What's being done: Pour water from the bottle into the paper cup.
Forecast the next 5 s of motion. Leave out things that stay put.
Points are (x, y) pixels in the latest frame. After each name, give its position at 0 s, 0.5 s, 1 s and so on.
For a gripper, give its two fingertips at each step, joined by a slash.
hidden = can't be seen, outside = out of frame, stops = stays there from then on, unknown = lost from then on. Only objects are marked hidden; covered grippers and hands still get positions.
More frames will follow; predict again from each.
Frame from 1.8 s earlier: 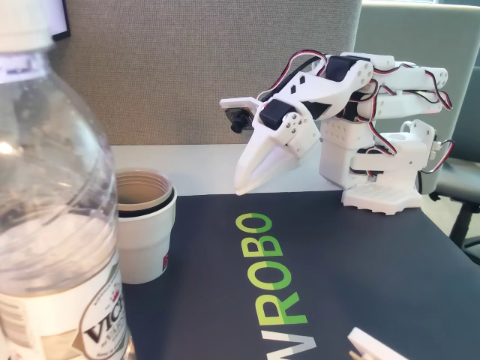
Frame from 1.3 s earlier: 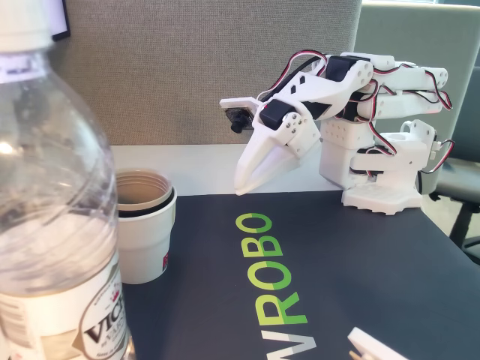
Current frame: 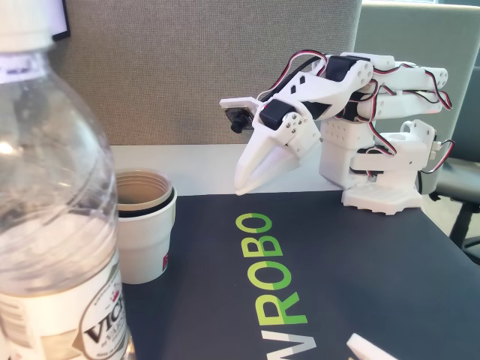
clear plastic water bottle: (47, 218) (47, 218) (47, 218) (45, 219) (43, 220) (36, 188) (24, 107) (30, 75) (49, 75) (63, 78) (62, 91)
white paper cup: (134, 226) (134, 226) (134, 226) (134, 226) (134, 226) (130, 226) (119, 226) (129, 214) (152, 193) (170, 177) (171, 177)
left gripper: outside outside (97, 328)/(151, 294) (74, 338)/(122, 284) (44, 351)/(85, 270) (26, 358)/(64, 263) outside outside outside (1, 30)/(13, 144) (1, 46)/(11, 159)
right gripper: (235, 188)/(239, 194) (210, 186)/(212, 191) (184, 183)/(185, 188) (175, 205)/(166, 197) (170, 234)/(149, 210) (157, 253)/(130, 220) (133, 257)/(110, 226) (139, 246)/(115, 218) (164, 227)/(139, 201) (185, 212)/(157, 188) (185, 212)/(157, 188)

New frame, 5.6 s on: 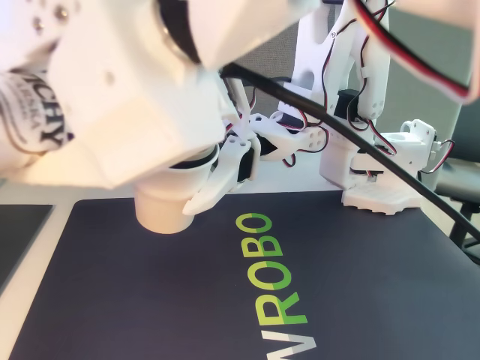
clear plastic water bottle: (60, 107) (60, 97) (61, 91) (64, 89) (70, 82) (80, 71) (84, 80) (89, 88) (92, 93) (96, 97) (100, 103)
white paper cup: (171, 177) (172, 177) (173, 177) (173, 178) (172, 178) (172, 177) (174, 178) (177, 178) (188, 178) (201, 177) (207, 180)
left gripper: (0, 66)/(9, 177) (0, 53)/(6, 167) (0, 44)/(5, 160) (1, 42)/(8, 157) (4, 32)/(18, 149) (10, 16)/(33, 137) (16, 27)/(40, 146) (23, 38)/(48, 155) (24, 43)/(50, 159) (25, 47)/(52, 162) (30, 54)/(57, 167)
right gripper: (185, 212)/(157, 188) (186, 213)/(158, 188) (187, 213)/(159, 188) (187, 213)/(160, 188) (187, 213)/(159, 188) (186, 213)/(159, 188) (188, 213)/(161, 189) (191, 212)/(164, 189) (203, 211)/(174, 189) (219, 211)/(185, 189) (226, 214)/(190, 192)

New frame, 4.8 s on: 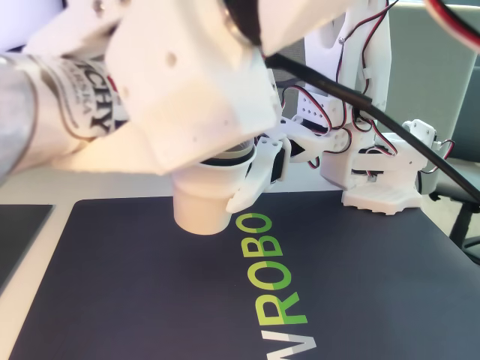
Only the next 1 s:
clear plastic water bottle: (97, 99) (103, 109) (109, 119)
white paper cup: (209, 176) (204, 184) (199, 193)
left gripper: (25, 49)/(53, 164) (37, 61)/(65, 171) (49, 73)/(77, 178)
right gripper: (228, 210)/(192, 189) (223, 219)/(188, 197) (218, 228)/(184, 204)

